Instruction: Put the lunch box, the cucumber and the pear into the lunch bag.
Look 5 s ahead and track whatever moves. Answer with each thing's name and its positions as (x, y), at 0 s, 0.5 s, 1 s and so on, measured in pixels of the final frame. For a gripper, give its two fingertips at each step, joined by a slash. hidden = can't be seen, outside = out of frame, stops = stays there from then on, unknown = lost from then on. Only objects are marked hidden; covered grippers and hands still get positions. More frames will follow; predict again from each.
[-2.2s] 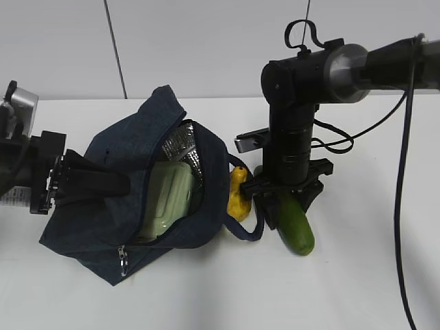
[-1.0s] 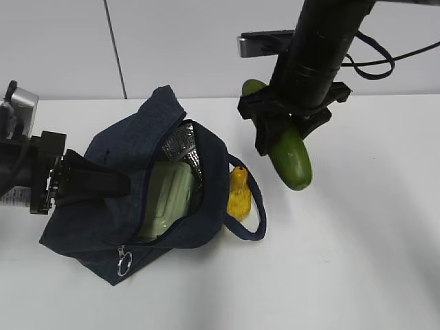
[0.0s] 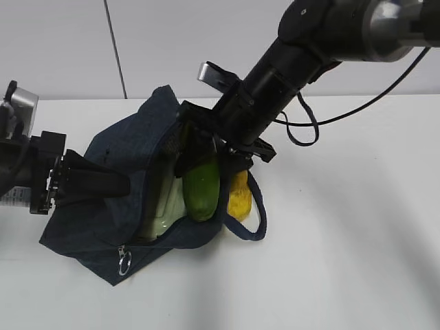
green cucumber: (198, 169) (177, 160) hidden hidden hidden hidden hidden hidden hidden hidden hidden
robot's right gripper: (180, 171)/(203, 180) (153, 153)/(175, 162) (134, 163)/(165, 179) (158, 163)/(191, 169) (205, 113)/(226, 109) (232, 105)/(244, 101) (248, 124)/(263, 118) (250, 164)/(274, 153) (237, 174)/(260, 164) (228, 179)/(250, 169) (224, 176)/(246, 168)

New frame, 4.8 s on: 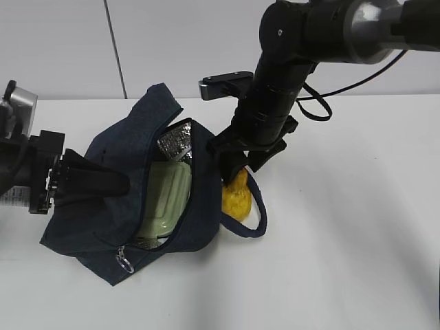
yellow pear: (235, 197) (234, 198) (235, 197) (240, 199) (238, 192) (235, 183) (232, 175) (210, 172) (187, 169) (168, 179) (162, 183)
robot's right gripper: (225, 177)/(248, 168) (222, 186)/(244, 177) (225, 184)/(238, 179) (231, 183)/(245, 178) (233, 171)/(247, 165) (225, 162)/(238, 158) (227, 155)/(241, 150) (206, 135)/(221, 133) (183, 135)/(198, 134) (159, 143)/(181, 145) (203, 153)/(228, 147)

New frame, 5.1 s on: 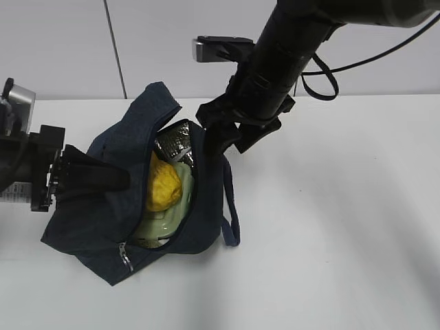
yellow pear: (162, 184) (162, 184) (163, 179) (165, 174) (179, 170) (206, 166) (211, 171) (218, 172) (228, 174) stops
navy lunch bag: (140, 189) (140, 189) (149, 184) (159, 178) (183, 172) (224, 166) (231, 167) (233, 176) (236, 186) stops
pale green lunch box: (162, 200) (162, 200) (170, 194) (177, 188) (197, 184) (229, 183) (236, 185) (238, 188) (242, 191) stops
robot's left gripper: (128, 182)/(128, 182) (128, 181)/(128, 181) (128, 181)/(128, 181) (128, 180)/(128, 180) (149, 175)/(149, 175) (190, 180)/(190, 180) (199, 188)/(199, 188) (195, 188)/(196, 187) (194, 191)/(204, 183) (192, 231)/(203, 224) (185, 214)/(197, 209)
robot's right gripper: (208, 154)/(233, 148) (203, 175)/(224, 172) (202, 195)/(222, 192) (215, 186)/(216, 186) (238, 156)/(239, 156) (265, 138)/(266, 138) (264, 138)/(264, 137) (258, 134)/(262, 133) (253, 134)/(264, 130) (249, 136)/(269, 129) (266, 136)/(288, 125)

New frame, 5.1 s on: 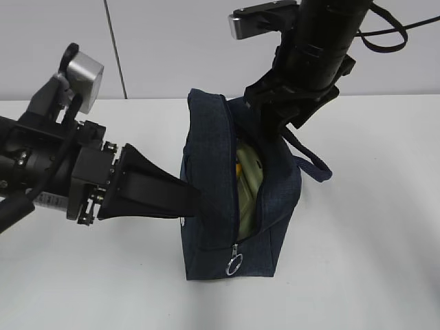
robot's left gripper: (184, 210)/(195, 205) (153, 211)/(167, 216) (139, 203)/(154, 213) (140, 207)/(154, 216) (143, 207)/(156, 215) (147, 203)/(160, 209) (147, 204)/(160, 210) (148, 208)/(160, 215) stops
robot's right gripper: (266, 135)/(289, 125) (268, 101)/(292, 91) (294, 71)/(321, 63) (387, 176)/(411, 154) (368, 217)/(394, 207) (360, 198)/(384, 201) (356, 244)/(379, 220) (332, 246)/(352, 240) (425, 328)/(439, 299) (391, 234)/(411, 218) (388, 174)/(405, 159)

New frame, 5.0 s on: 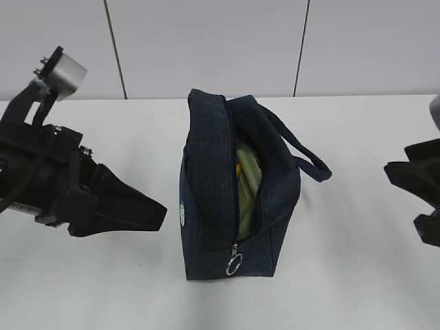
robot's left gripper: (148, 210)/(160, 216) (148, 210)/(160, 217) (146, 205)/(159, 212) (164, 201)/(177, 215) (199, 203)/(218, 212) (205, 216)/(218, 222) (211, 217)/(211, 217) (208, 223)/(226, 231) (206, 209)/(221, 213) (213, 227)/(228, 230) (212, 225)/(221, 226)
robot's right gripper: (388, 174)/(405, 159) (358, 169)/(373, 158) (333, 256)/(345, 244) (309, 278)/(319, 264) (276, 305)/(286, 290) (265, 310)/(275, 291) (251, 307)/(261, 290) (248, 304)/(258, 286) stops

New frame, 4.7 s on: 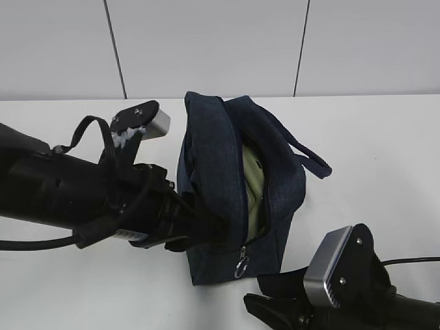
robot's left gripper: (212, 228)/(228, 231) (214, 225)/(217, 225) (215, 224)/(215, 224) (209, 220)/(210, 220) stops
robot's right gripper: (247, 303)/(258, 285) (246, 300)/(257, 283) (248, 294)/(259, 278) (249, 284)/(261, 269) (237, 284)/(247, 269) (221, 287)/(236, 265) (223, 295)/(238, 274) (215, 286)/(233, 263) (217, 275)/(237, 256) (223, 271)/(236, 259) (230, 279)/(241, 269)

